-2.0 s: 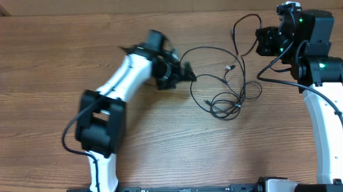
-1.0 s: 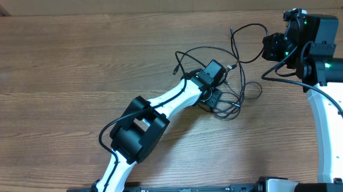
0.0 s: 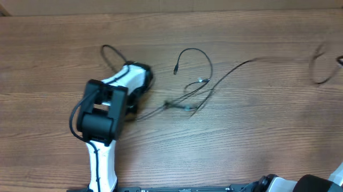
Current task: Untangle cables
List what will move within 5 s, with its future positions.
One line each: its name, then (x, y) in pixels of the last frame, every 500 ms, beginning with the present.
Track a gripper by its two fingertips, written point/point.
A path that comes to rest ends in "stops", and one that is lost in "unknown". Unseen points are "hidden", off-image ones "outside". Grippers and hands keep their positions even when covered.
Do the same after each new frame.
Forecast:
black cable with silver plugs: (241, 80) (229, 96) (228, 96) (228, 96) (228, 96) (228, 97) (228, 99) (228, 99) (228, 99) (222, 97) (217, 93)
black cable with black plugs: (166, 93) (156, 99) (155, 99) (155, 99) (155, 99) (155, 100) (155, 101) (154, 100) (154, 100) (153, 99) (151, 95)
black cable with white label: (190, 97) (176, 107) (176, 107) (176, 107) (176, 107) (176, 109) (175, 112) (173, 110) (171, 110) (169, 104) (162, 98)
robot's left gripper: (110, 118)/(110, 118) (98, 123)/(98, 123) (123, 101)/(128, 100) (141, 105)/(160, 100) (143, 129)/(158, 125) (152, 130)/(158, 128) (151, 135)/(151, 135) (147, 124)/(147, 124) (149, 122)/(149, 122) (139, 117)/(139, 117) (130, 97)/(130, 96)
robot's right gripper: outside outside (313, 49)/(323, 63) (246, 65)/(266, 82) (230, 69)/(252, 83) (220, 71)/(243, 83) (202, 90)/(223, 100) (186, 105)/(200, 100) (172, 114)/(177, 107) (185, 86)/(185, 86) (231, 54)/(239, 55)

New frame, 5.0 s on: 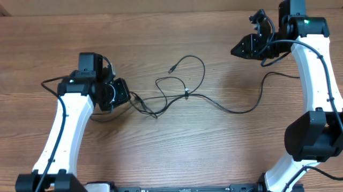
black cable with silver plugs: (217, 93) (214, 96) (213, 97) (213, 97) (213, 97) (213, 97) (214, 93) (214, 86) (214, 84) (213, 84) (222, 87)
black cable with black plugs: (151, 95) (150, 96) (150, 97) (150, 97) (150, 97) (150, 97) (151, 91) (152, 83) (150, 83) (149, 83) (154, 93)
black cable with white label: (162, 98) (160, 100) (159, 101) (159, 101) (159, 101) (159, 101) (160, 95) (160, 85) (158, 83) (157, 82) (168, 88)
robot's left gripper: (130, 97)/(130, 96) (125, 106)/(143, 93) (116, 137)/(126, 126) (121, 139)/(129, 129) (119, 137)/(126, 128) (125, 132)/(125, 132) (129, 102)/(130, 101) (129, 68)/(129, 68) (130, 69)/(130, 69) (131, 74)/(131, 74) (78, 81)/(78, 81)
robot's right gripper: (231, 54)/(239, 55) (191, 77)/(207, 75) (181, 80)/(196, 76) (181, 81)/(196, 76) (181, 81)/(196, 76) (181, 81)/(197, 77) (182, 83)/(197, 78) (170, 96)/(185, 89) (154, 96)/(162, 87) (153, 81)/(155, 81) (219, 64)/(221, 65)

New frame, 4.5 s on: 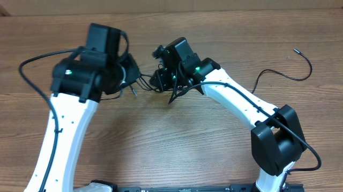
black cable with silver plugs: (213, 84) (222, 87) (232, 91) (232, 91) (232, 91) (231, 90) (231, 88) (230, 86) (228, 86) (224, 83) (203, 77)
black cable with black plugs: (149, 83) (154, 93) (160, 104) (160, 104) (160, 104) (160, 104) (160, 104) (160, 104) (160, 105) (159, 105) (166, 98)
black cable with white label: (157, 82) (168, 88) (180, 94) (180, 94) (180, 94) (181, 95) (185, 96) (187, 97) (188, 98) (185, 96) (196, 82)
robot's left gripper: (131, 74)/(131, 74) (78, 81)/(78, 81) (88, 82)/(91, 79) (139, 105)/(156, 98) (145, 100)/(162, 104) (159, 125)/(159, 125) (162, 103)/(162, 103) (158, 102)/(158, 102) (153, 98)/(153, 98) (145, 91)/(145, 91) (118, 81)/(118, 81)
robot's right gripper: (153, 81)/(155, 81) (219, 64)/(221, 65) (207, 71)/(225, 78) (201, 79)/(221, 85) (201, 79)/(221, 85) (200, 80)/(219, 86) (180, 82)/(198, 84) (167, 84)/(185, 82) (180, 88)/(199, 87) (179, 98)/(189, 96) (196, 76)/(196, 76)

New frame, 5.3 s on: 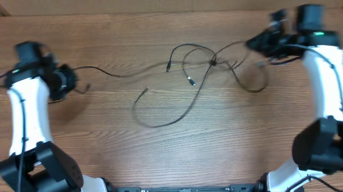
black cable with silver plugs: (177, 70) (183, 85) (195, 96) (228, 95) (240, 97) (240, 97) (240, 97) (223, 88) (181, 73) (150, 79) (128, 89)
black cable with black plugs: (176, 90) (205, 91) (228, 92) (228, 93) (228, 93) (228, 93) (228, 93) (221, 92) (206, 88) stops
black cable with white label: (214, 64) (253, 77) (282, 90) (272, 96) (272, 96) (272, 96) (272, 96) (262, 93) (244, 89) stops
robot's left gripper: (76, 84)/(76, 84) (36, 104)/(36, 104) (71, 76)/(71, 76) (171, 59)/(171, 59) (213, 93)/(215, 94) (217, 98)/(234, 110) (223, 114)/(228, 119) (216, 90)/(216, 90) (169, 50)/(169, 50) (143, 59)/(144, 59) (134, 75)/(134, 75)
robot's right gripper: (247, 45)/(247, 45) (332, 65)/(332, 65) (328, 70)/(328, 70) (311, 65)/(311, 65) (311, 64)/(313, 65) (312, 63)/(314, 66) (311, 63)/(314, 66) (297, 71)/(301, 75) (249, 66)/(266, 78) (233, 76)/(253, 90) (242, 76)/(242, 76)

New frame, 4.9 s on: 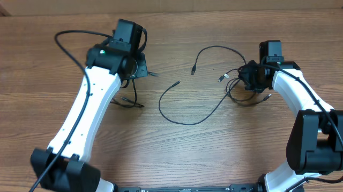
black cable with silver plugs: (130, 88) (124, 94) (128, 96) stops
black cable with black plugs: (206, 88) (203, 88) (197, 97) (193, 99) (193, 99) (193, 99) (192, 99) (189, 97) (180, 100) (174, 101) (173, 101)
black cable with white label: (244, 89) (239, 84) (223, 99) (210, 107) (212, 107) (212, 107) (212, 107) (208, 107) (200, 108) (195, 109) (192, 108)
robot's left gripper: (133, 71)/(133, 71) (138, 84)/(138, 84) (133, 64)/(143, 58) (136, 69)/(154, 60) (161, 59)/(183, 61) (169, 49)/(193, 53) (133, 57)/(157, 50) (132, 68)/(156, 59) (149, 60)/(162, 46) (156, 69)/(168, 52) (161, 76)/(167, 60)
robot's right gripper: (242, 77)/(245, 80) (237, 47)/(237, 47) (202, 97)/(203, 97) (203, 76)/(229, 69) (232, 74)/(257, 82) (234, 72)/(250, 75) (228, 81)/(240, 83) (219, 77)/(219, 77) (191, 70)/(191, 70) (179, 76)/(179, 76) (178, 73)/(178, 73)

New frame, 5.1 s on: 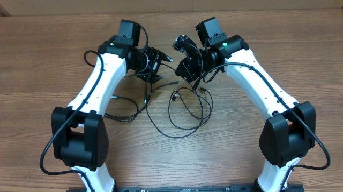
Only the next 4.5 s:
black cable with silver plugs: (128, 96) (128, 96) (126, 96) (123, 95) (123, 95) (120, 95) (115, 94) (112, 93) stops
black cable with black plugs: (173, 101) (173, 101) (170, 100) (168, 99) (167, 99) (162, 95) (158, 88) (165, 86) stops
black cable with white label: (191, 108) (191, 108) (180, 105) (175, 102) (174, 103) (185, 101) (224, 104) (274, 117) (280, 116) (278, 115)
robot's left gripper: (164, 76)/(170, 62) (174, 69)/(174, 69) (157, 63)/(157, 63) (150, 62)/(150, 62) (150, 62)/(150, 62) (145, 60)/(145, 60) (102, 68)/(102, 68) (92, 76)/(92, 76) (88, 81)/(88, 81) (96, 79)/(96, 79)
robot's right gripper: (177, 73)/(177, 73) (177, 73)/(177, 73) (206, 68)/(227, 66) (196, 103)/(210, 102) (186, 97)/(194, 95) (192, 103)/(192, 103) (267, 59)/(267, 59) outside outside (335, 62)/outside

